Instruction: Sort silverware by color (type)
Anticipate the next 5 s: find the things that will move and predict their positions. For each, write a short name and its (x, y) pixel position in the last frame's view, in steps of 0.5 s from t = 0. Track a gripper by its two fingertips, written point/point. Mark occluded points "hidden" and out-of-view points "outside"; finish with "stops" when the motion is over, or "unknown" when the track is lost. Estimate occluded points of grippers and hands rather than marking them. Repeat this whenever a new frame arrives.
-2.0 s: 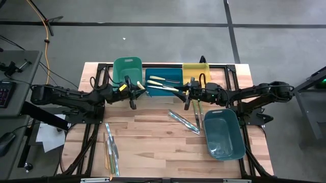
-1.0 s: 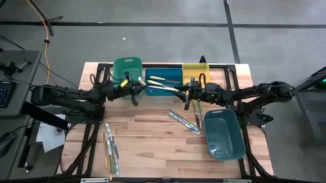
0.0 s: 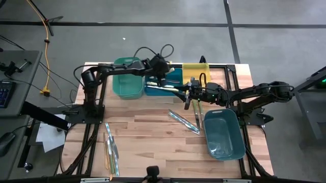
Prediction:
robot's left gripper: (164, 74)/(165, 76) (163, 77)/(164, 81) (159, 72)/(160, 77) (145, 83)/(146, 88) (136, 89)/(136, 95) stops
robot's right gripper: (173, 91)/(174, 87) (173, 91)/(174, 87) (173, 91)/(174, 87) (173, 91)/(174, 86) (173, 91)/(174, 86) (173, 91)/(174, 86) (173, 91)/(174, 87) (172, 109)/(172, 104) (170, 119)/(171, 114) stops

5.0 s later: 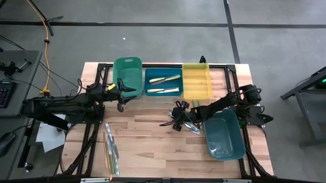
silver knife: (184, 124) (184, 123) (183, 120) (176, 118) (169, 111) (162, 103) (156, 97) stops
robot's left gripper: (136, 90)/(137, 96) (136, 91)/(137, 96) (136, 91)/(137, 96) (136, 90)/(137, 96) (137, 91)/(137, 96) (137, 88)/(137, 94) (141, 89)/(142, 95) (146, 93)/(146, 99) (155, 97)/(155, 102) (159, 97)/(159, 103) (159, 96)/(159, 100)
robot's right gripper: (171, 117)/(173, 113) (171, 118)/(173, 114) (171, 116)/(171, 115) (162, 116)/(162, 115) (153, 107)/(154, 106) (159, 96)/(159, 95) (151, 94)/(151, 93) stops

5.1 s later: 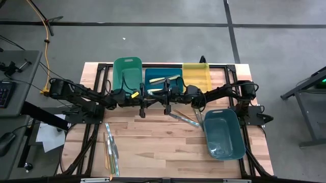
silver knife: (156, 97) (154, 96) (149, 95) (142, 93) (141, 94) (141, 93) (137, 84) (129, 62) (129, 68) (128, 74) (128, 76)
robot's left gripper: (159, 97)/(159, 99) (158, 97)/(158, 98) (149, 93)/(149, 94) (142, 93)/(142, 94) (141, 93)/(142, 94) (141, 93)/(142, 94) (141, 90)/(141, 91) (131, 61)/(131, 62) (128, 62)/(129, 63) (130, 71)/(131, 71) (128, 75)/(129, 76)
robot's right gripper: (151, 96)/(151, 94) (150, 98)/(151, 93) (152, 99)/(152, 93) (157, 97)/(158, 92) (164, 95)/(165, 89) (165, 94)/(166, 89) (165, 94)/(166, 88) (164, 94)/(166, 88) (165, 95)/(167, 89) (165, 95)/(167, 89) (166, 92)/(168, 87)

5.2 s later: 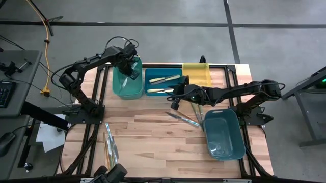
silver knife: (128, 77) (126, 80) (124, 82) stops
robot's left gripper: (128, 75)/(129, 76) (127, 75)/(129, 76) (129, 70)/(131, 71) (132, 61)/(134, 62) (136, 64)/(136, 64) (132, 81)/(132, 81) (133, 92)/(133, 92) stops
robot's right gripper: (166, 92)/(168, 87) (166, 92)/(168, 87) (166, 92)/(168, 87) (166, 91)/(168, 86) (166, 91)/(169, 86) (165, 89)/(167, 85) (164, 90)/(166, 85) (164, 90)/(166, 85) (161, 95)/(162, 89) (176, 111)/(178, 106) (182, 118)/(184, 113)

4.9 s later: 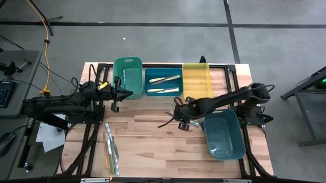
silver knife: (182, 119) (182, 119) (182, 119) (182, 119) (182, 119) (182, 120) (179, 118) (173, 116) (169, 114) (164, 109) (160, 94)
robot's right gripper: (181, 117)/(182, 112) (184, 121)/(185, 117) (184, 123)/(185, 119) (184, 124)/(185, 120) (184, 122)/(184, 121) (184, 122)/(184, 122) (180, 121)/(180, 120) (173, 119)/(173, 119) (172, 115)/(172, 114) (161, 110)/(161, 109) (160, 93)/(160, 92)

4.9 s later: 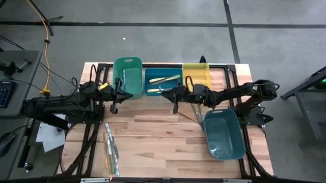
silver knife: (160, 94) (160, 94) (160, 94) (158, 96) (158, 96) (158, 95) (147, 90) (136, 88) (133, 87) stops
robot's left gripper: (133, 95)/(133, 95) (137, 96)/(137, 96) (145, 94)/(145, 99) (156, 94)/(156, 101) (162, 96)/(162, 102) (162, 98)/(162, 99) (151, 91)/(151, 92) (138, 89)/(138, 90) (136, 87)/(137, 88) (137, 87)/(137, 88) (136, 84)/(137, 86)
robot's right gripper: (160, 93)/(160, 93) (160, 94)/(160, 94) (160, 94)/(160, 94) (158, 94)/(158, 93) (158, 94)/(158, 93) (158, 94)/(158, 93) (161, 94)/(161, 90) (168, 89)/(169, 85) (187, 87)/(189, 84) (186, 96)/(186, 92) (186, 96)/(186, 93)

